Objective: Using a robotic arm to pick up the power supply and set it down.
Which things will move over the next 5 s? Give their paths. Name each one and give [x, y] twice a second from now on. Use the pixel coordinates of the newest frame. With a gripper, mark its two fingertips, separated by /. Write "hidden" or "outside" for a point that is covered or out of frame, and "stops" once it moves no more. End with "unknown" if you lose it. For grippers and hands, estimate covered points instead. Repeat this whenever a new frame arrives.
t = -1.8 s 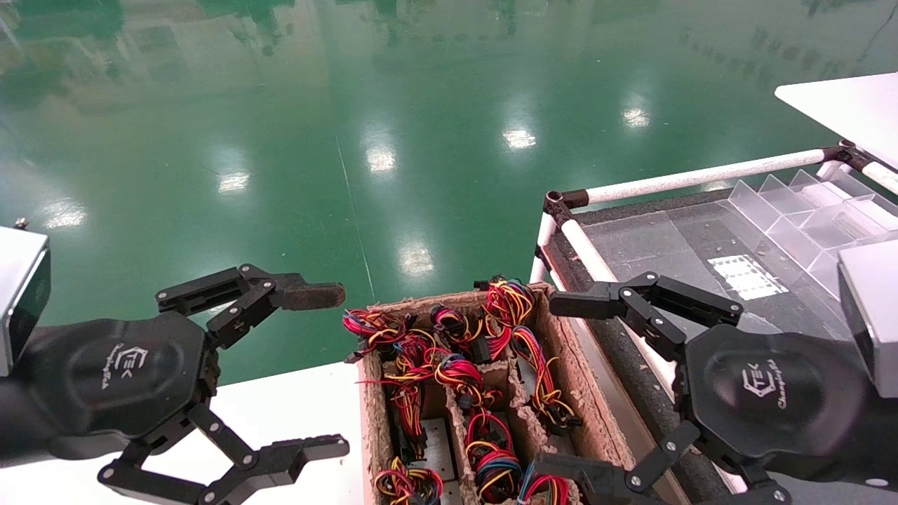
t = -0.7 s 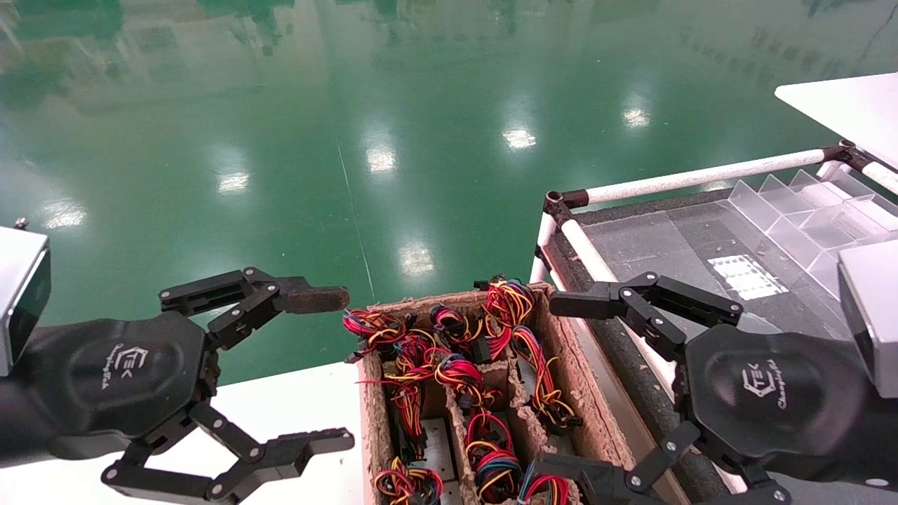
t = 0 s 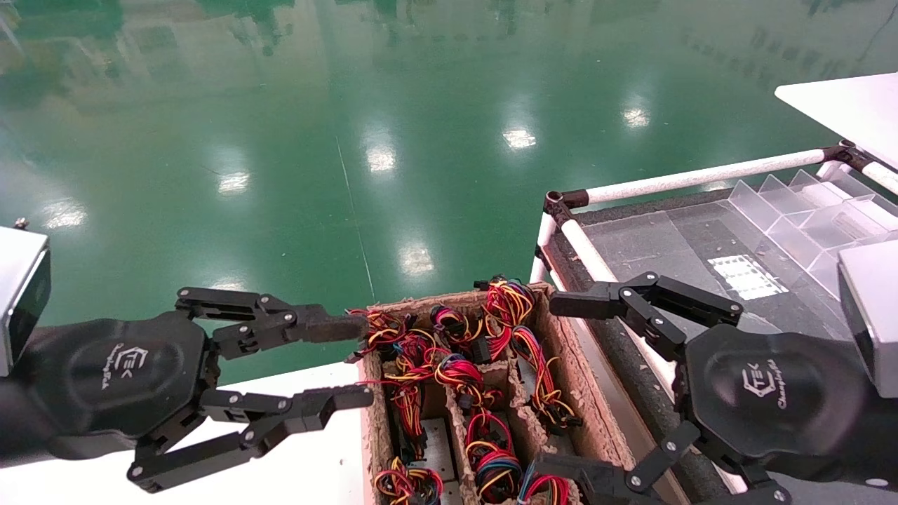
robot's left gripper: [364, 406]/[364, 323] [372, 374]/[372, 349] [372, 365]/[372, 357] [371, 380]/[371, 343] [361, 413]/[361, 316] [345, 442]/[348, 298] [340, 449]/[344, 294] stops
robot's right gripper: [541, 460]/[549, 333] [541, 460]/[549, 333] [541, 460]/[549, 333] [541, 421]/[555, 317] [540, 387]/[558, 311] [544, 395]/[558, 334] [538, 401]/[548, 342] [529, 394]/[538, 340] [520, 384]/[528, 345] [522, 375]/[525, 358] [520, 363]/[521, 358]

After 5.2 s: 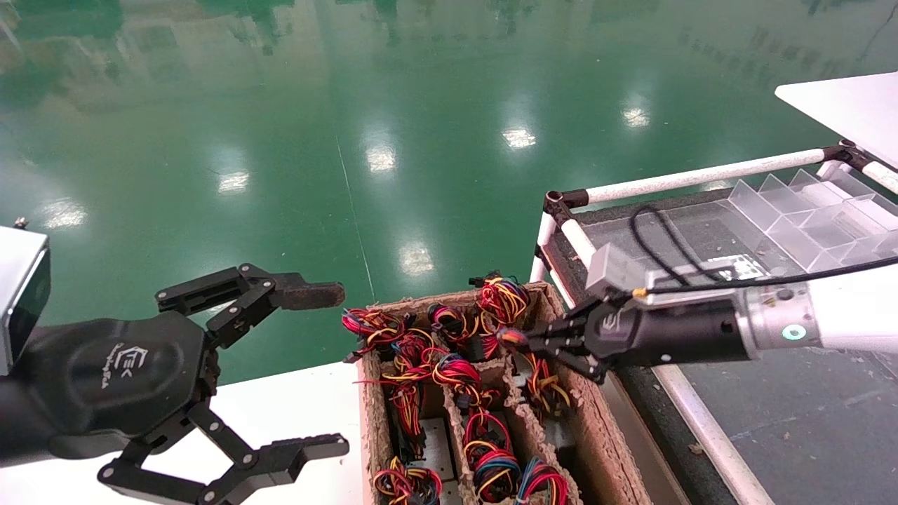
grey power supply with coloured cables: [537, 396] [550, 346] [569, 276] [595, 230] [645, 199] [652, 182] [642, 175] [648, 171] [616, 182] [600, 184] [603, 189]
robot's right gripper: [520, 342]/[521, 338] [534, 245]/[535, 242] [570, 143]/[572, 139] [622, 84]/[625, 80] [671, 74]/[674, 71] [660, 73]/[663, 70] [660, 66]/[663, 64] [648, 77]/[651, 74] [613, 87]/[616, 85] [592, 94]/[595, 92] [595, 101]/[600, 97]

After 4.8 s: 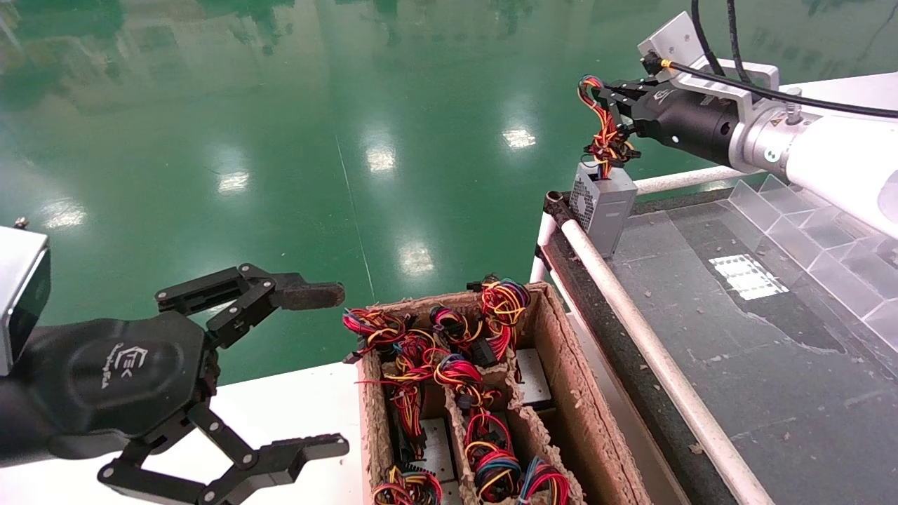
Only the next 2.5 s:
robot's right gripper: [594, 100]/[597, 97] [596, 92]/[606, 84] [590, 59]/[619, 39] [588, 81]/[631, 47] [576, 143]/[617, 93] [552, 277]/[579, 199]

